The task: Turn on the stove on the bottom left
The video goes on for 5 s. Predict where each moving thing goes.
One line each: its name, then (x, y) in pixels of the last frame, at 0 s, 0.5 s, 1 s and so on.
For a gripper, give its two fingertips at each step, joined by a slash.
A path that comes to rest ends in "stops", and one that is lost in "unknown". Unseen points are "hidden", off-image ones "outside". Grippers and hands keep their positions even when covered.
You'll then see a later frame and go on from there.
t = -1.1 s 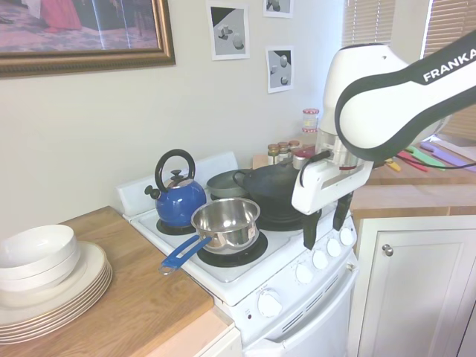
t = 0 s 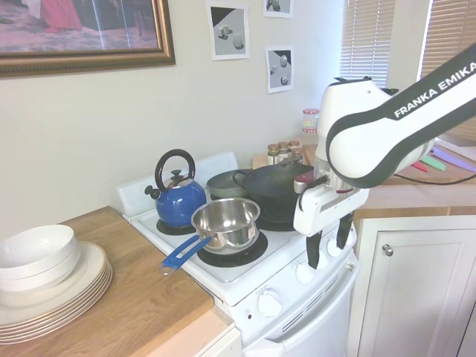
gripper: (339, 248)/(316, 263) (332, 250)/(309, 264) (327, 253)/(304, 266) (325, 256)/(303, 270) (319, 260)/(307, 267) (315, 262)/(309, 266) (310, 264)/(310, 264) (309, 263)/(309, 263) (307, 264)/(307, 264) (306, 267)/(306, 267) (303, 269)/(303, 269)

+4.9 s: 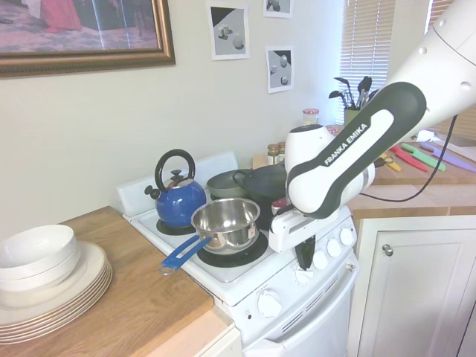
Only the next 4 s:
gripper: (304, 267)/(304, 267) (303, 277)/(303, 277) (305, 283)/(305, 283) (306, 285)/(306, 285) (302, 288)/(302, 288) (312, 283)/(312, 283) (324, 276)/(324, 276) (323, 273)/(323, 273) (330, 273)/(322, 277)

